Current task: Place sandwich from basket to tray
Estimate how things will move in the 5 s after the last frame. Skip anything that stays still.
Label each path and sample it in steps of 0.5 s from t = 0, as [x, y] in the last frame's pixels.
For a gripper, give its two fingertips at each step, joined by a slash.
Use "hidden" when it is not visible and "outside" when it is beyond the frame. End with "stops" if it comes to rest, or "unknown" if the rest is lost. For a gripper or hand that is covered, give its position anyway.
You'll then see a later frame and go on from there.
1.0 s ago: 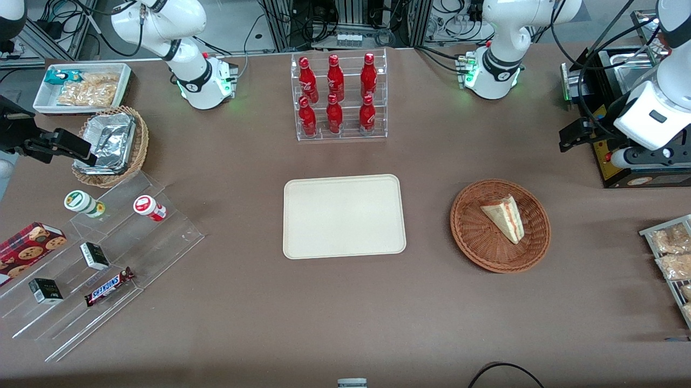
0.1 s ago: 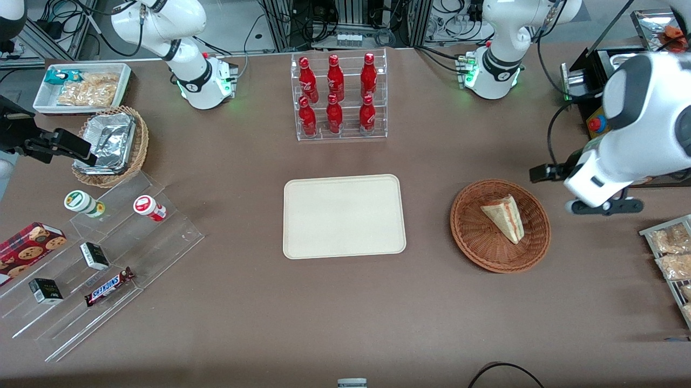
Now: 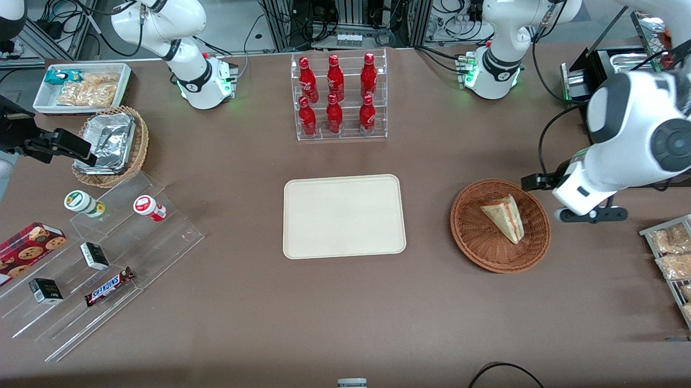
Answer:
triangular sandwich: [504, 218] [504, 218] [504, 218] [504, 218] [504, 218] [504, 217] [502, 211] [440, 215] [384, 221] [355, 219] [347, 217]
gripper: [526, 188]/[563, 186] [506, 204]/[538, 200] [503, 208]/[527, 192] [500, 212]/[517, 191] [497, 215]/[514, 194] [497, 211]/[507, 200] [497, 199]/[504, 195] [440, 197]/[445, 196] [381, 205]/[386, 204] [351, 204]/[355, 203] [344, 203]/[348, 201]

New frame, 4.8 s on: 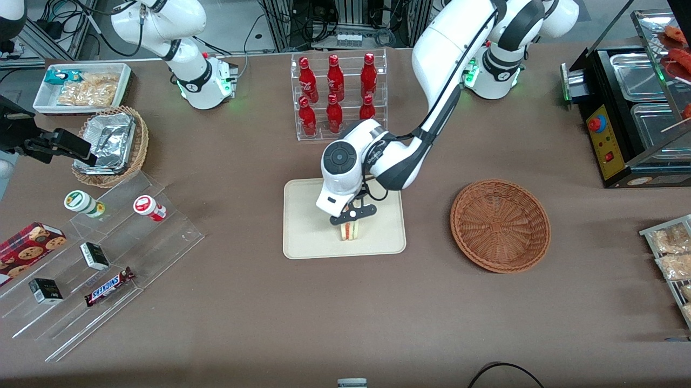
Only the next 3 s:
gripper: [345, 204]/[350, 202] [340, 203]/[349, 201] [346, 204]/[374, 194] [405, 218]/[436, 205] [466, 207]/[502, 198] [507, 181]/[546, 177] [552, 156]/[594, 157]

